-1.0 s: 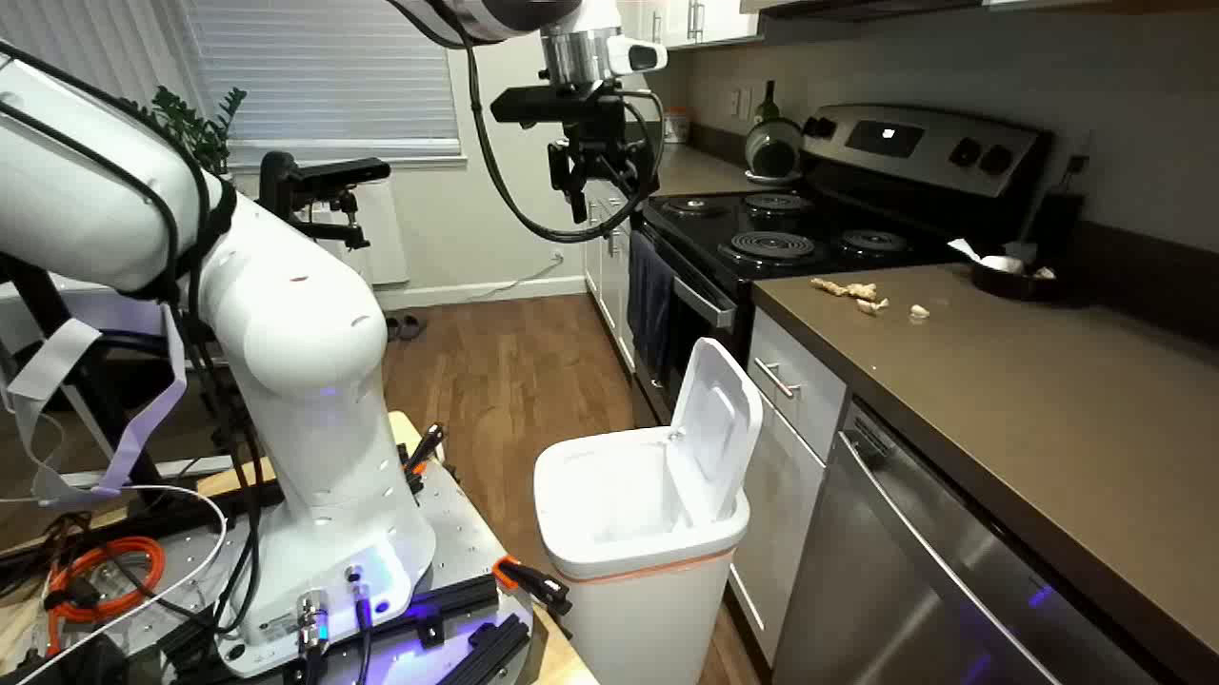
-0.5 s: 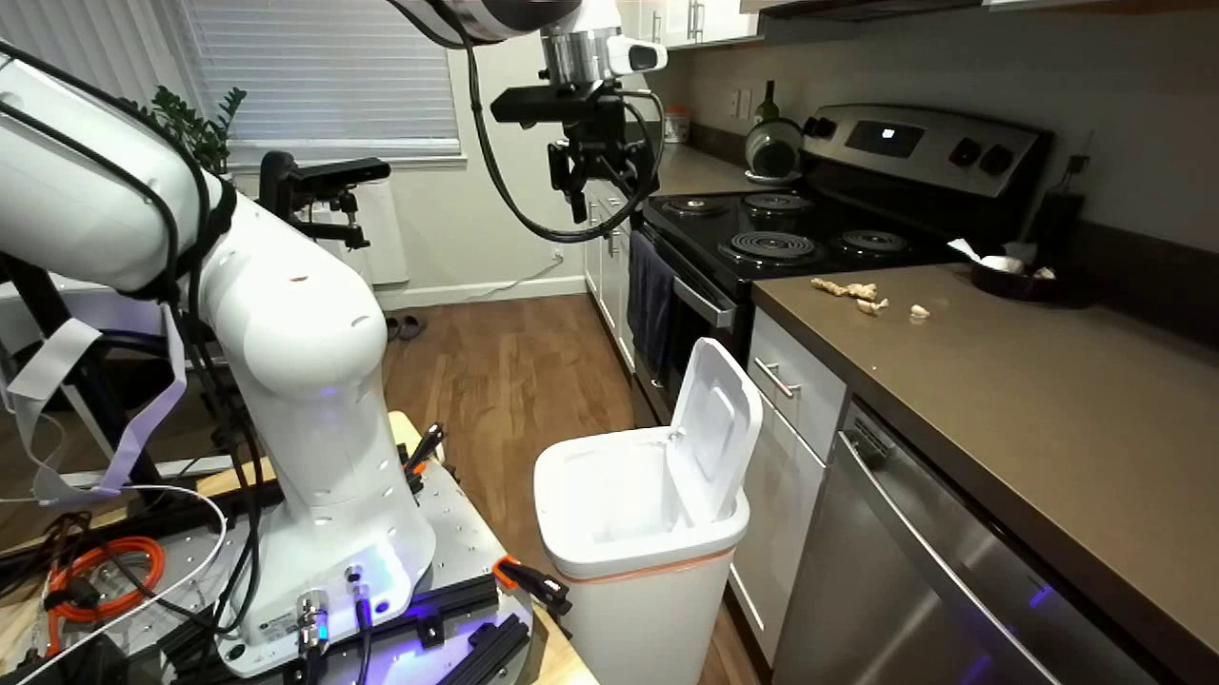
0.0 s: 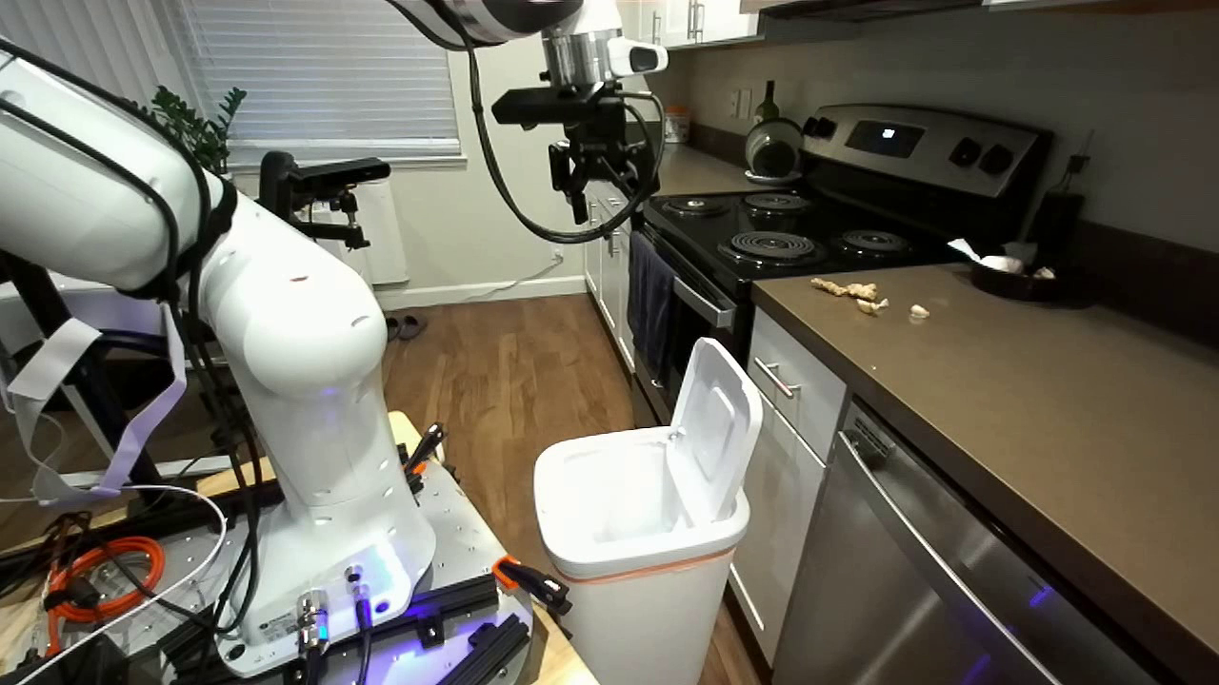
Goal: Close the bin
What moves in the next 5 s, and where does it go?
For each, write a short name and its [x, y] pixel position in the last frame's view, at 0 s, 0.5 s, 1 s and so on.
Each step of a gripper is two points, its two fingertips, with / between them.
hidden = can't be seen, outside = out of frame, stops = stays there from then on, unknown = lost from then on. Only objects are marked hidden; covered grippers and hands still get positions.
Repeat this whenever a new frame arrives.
white bin lid: [714, 426] [714, 426] [714, 426] [714, 426] [714, 426] [714, 426] [714, 426] [697, 434] [676, 443] [657, 452] [649, 465]
black robot gripper: [579, 221]/[636, 226] [630, 248]/[677, 257] [681, 276]/[719, 287] [711, 299]/[732, 306] [725, 325]/[732, 329] [740, 345]/[747, 349] [744, 360]/[752, 363] [707, 378]/[715, 381] [663, 397]/[671, 400] [622, 417]/[630, 418] [617, 442]/[624, 444]

